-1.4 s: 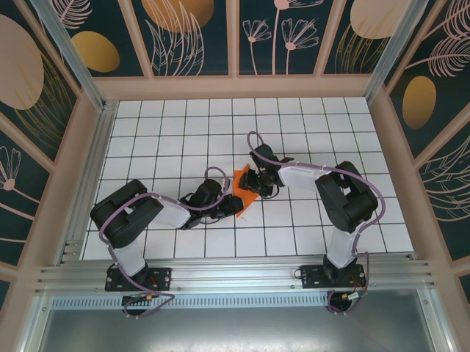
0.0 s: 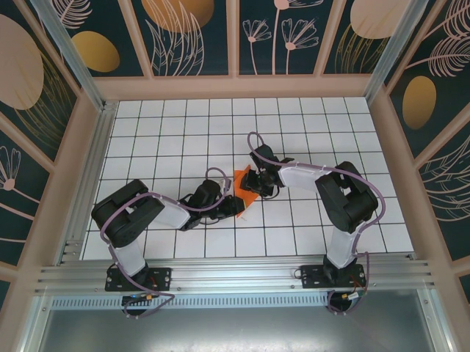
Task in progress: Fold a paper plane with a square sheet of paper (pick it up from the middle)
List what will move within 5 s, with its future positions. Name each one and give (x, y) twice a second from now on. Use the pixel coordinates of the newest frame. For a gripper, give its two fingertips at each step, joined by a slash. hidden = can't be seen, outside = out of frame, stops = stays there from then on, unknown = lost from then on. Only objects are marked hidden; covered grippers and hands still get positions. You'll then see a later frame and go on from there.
robot's left gripper: (242, 208)/(245, 206) (241, 208)/(244, 207) (241, 208)/(243, 207) (241, 210)/(243, 210) (239, 211)/(240, 211) (239, 212)/(241, 212) (239, 214)/(240, 214) (237, 214)/(239, 214) (234, 220)/(235, 219) (237, 203)/(242, 202) (239, 198)/(244, 197)

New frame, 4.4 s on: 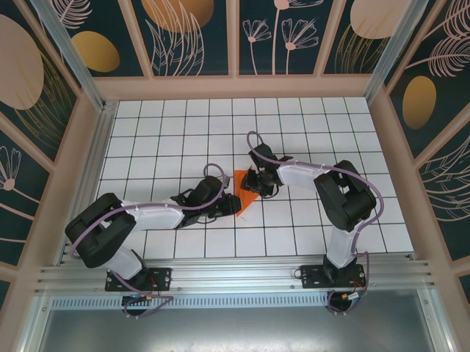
robot's left gripper: (237, 206)/(241, 205) (239, 199)/(244, 198) (237, 199)/(243, 198) (237, 201)/(239, 201) (238, 201)/(239, 201) (239, 201)/(239, 201) (239, 201)/(239, 201) (239, 198)/(240, 197) (237, 191)/(239, 190) (242, 201)/(243, 201) (241, 204)/(242, 204)
robot's right gripper: (246, 189)/(255, 193) (246, 189)/(255, 193) (246, 190)/(255, 193) (246, 190)/(255, 193) (246, 189)/(255, 192) (249, 186)/(252, 187) (241, 190)/(243, 190) stops

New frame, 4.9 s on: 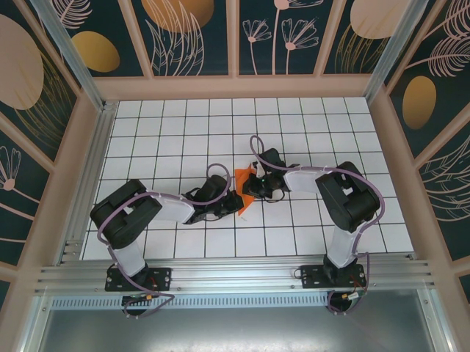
robot's right gripper: (243, 192)/(245, 193) (243, 194)/(243, 194) (243, 194)/(243, 194) (245, 185)/(246, 186) (245, 181)/(245, 181) (250, 171)/(250, 171) (243, 191)/(243, 191) (242, 193)/(242, 193) (245, 186)/(245, 187) (246, 178)/(247, 179) (251, 161)/(252, 161)

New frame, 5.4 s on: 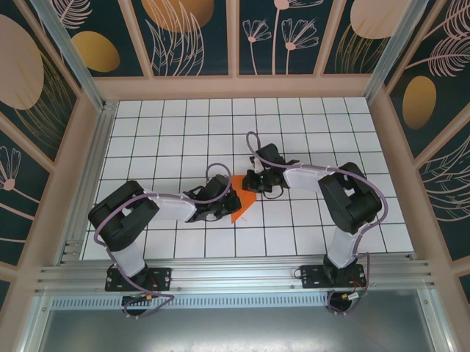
robot's left gripper: (239, 205)/(239, 205) (239, 206)/(239, 205) (238, 206)/(239, 205) (239, 206)/(239, 206) (239, 206)/(239, 206) (239, 206)/(239, 206) (236, 202)/(242, 200) (217, 199)/(228, 194) (211, 202)/(224, 194) (210, 202)/(223, 195) (202, 199)/(216, 189)
robot's right gripper: (244, 187)/(244, 187) (242, 189)/(243, 189) (251, 175)/(251, 175) (252, 168)/(253, 168) (244, 178)/(245, 178) (249, 169)/(250, 169) (248, 162)/(255, 164) (242, 183)/(251, 185) (239, 188)/(245, 189) (236, 188)/(240, 189) (243, 184)/(243, 184)

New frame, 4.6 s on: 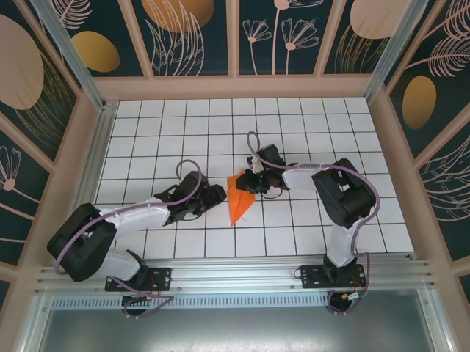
orange folded paper: (239, 196) (247, 188) (280, 172) (273, 176) (255, 185) (249, 191) (248, 192) (244, 186) (231, 175) (219, 166) (219, 175)
robot's left gripper: (210, 202)/(223, 195) (199, 196)/(213, 186) (173, 170)/(188, 158) (154, 136)/(169, 121) (153, 139)/(169, 124) (157, 166)/(173, 151) (163, 184)/(179, 169) (175, 190)/(189, 177) (202, 193)/(213, 184) (213, 179)/(216, 175) (212, 175)/(212, 175)
robot's right gripper: (236, 187)/(239, 188) (246, 178)/(246, 178) (272, 156)/(272, 156) (262, 174)/(263, 173) (235, 187)/(244, 180) (226, 167)/(240, 163) (247, 173)/(258, 172) (247, 174)/(249, 174) (237, 161)/(237, 161) (226, 152)/(226, 152) (227, 151)/(231, 160)

